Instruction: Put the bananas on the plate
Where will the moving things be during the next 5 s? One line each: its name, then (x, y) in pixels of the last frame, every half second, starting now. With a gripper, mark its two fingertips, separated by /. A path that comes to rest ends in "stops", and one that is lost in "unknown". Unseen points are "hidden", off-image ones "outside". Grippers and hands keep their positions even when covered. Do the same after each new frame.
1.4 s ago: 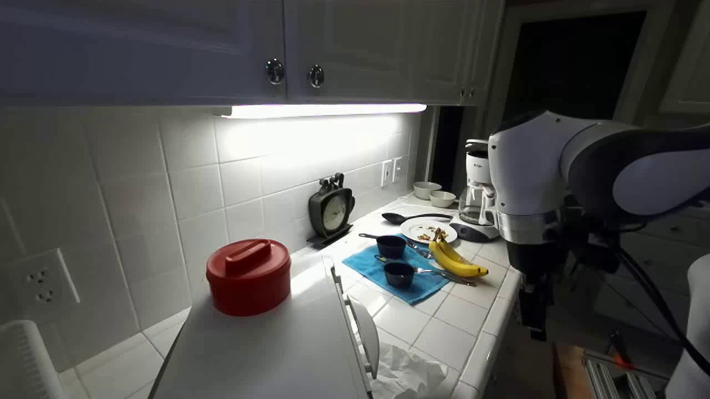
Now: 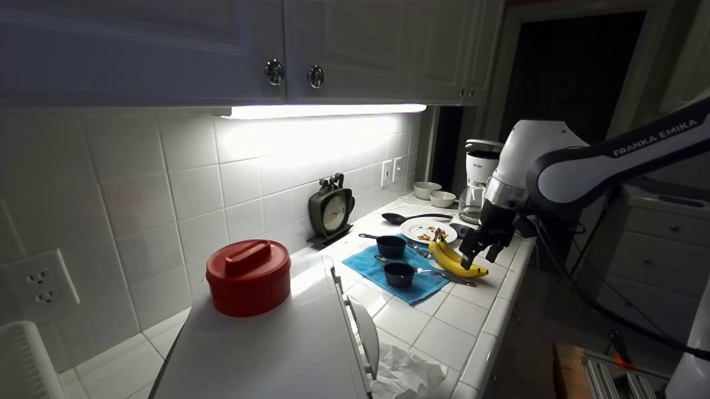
bunch of yellow bananas: (453, 258) (453, 258) (453, 258) (453, 258) (453, 259) (452, 258) (449, 253) (447, 247) (445, 239) (451, 227) (451, 227)
gripper: (489, 260)/(466, 267) (485, 257)/(463, 265) (472, 244)/(451, 253) (460, 237)/(442, 245) (451, 234)/(434, 244) (438, 237)/(426, 244) (432, 238)/(429, 240) (435, 227)/(433, 228) (438, 212)/(436, 212) (448, 200)/(445, 199) (448, 202)/(445, 202)

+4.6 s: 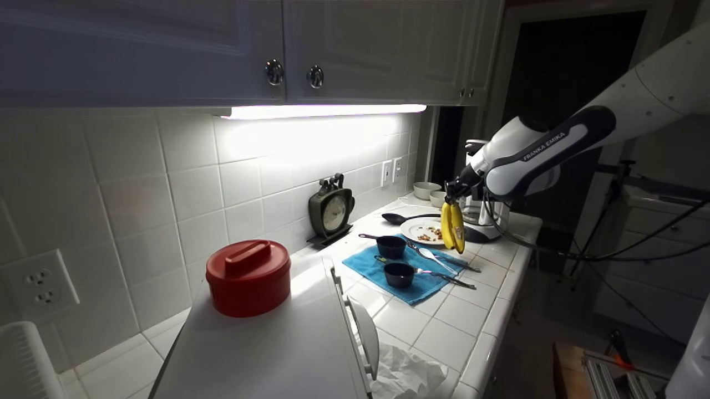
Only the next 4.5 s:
bunch of yellow bananas: (453, 225) (451, 228) (445, 225) (439, 222) (434, 218) (433, 221) stops
gripper: (449, 200)/(446, 200) (448, 203)/(445, 203) (439, 201)/(437, 201) (431, 196)/(428, 195) (434, 196)/(432, 196) (438, 193)/(424, 193) (452, 199)/(430, 198) (468, 206)/(444, 207) (466, 211)/(441, 214) (464, 220)/(445, 225)

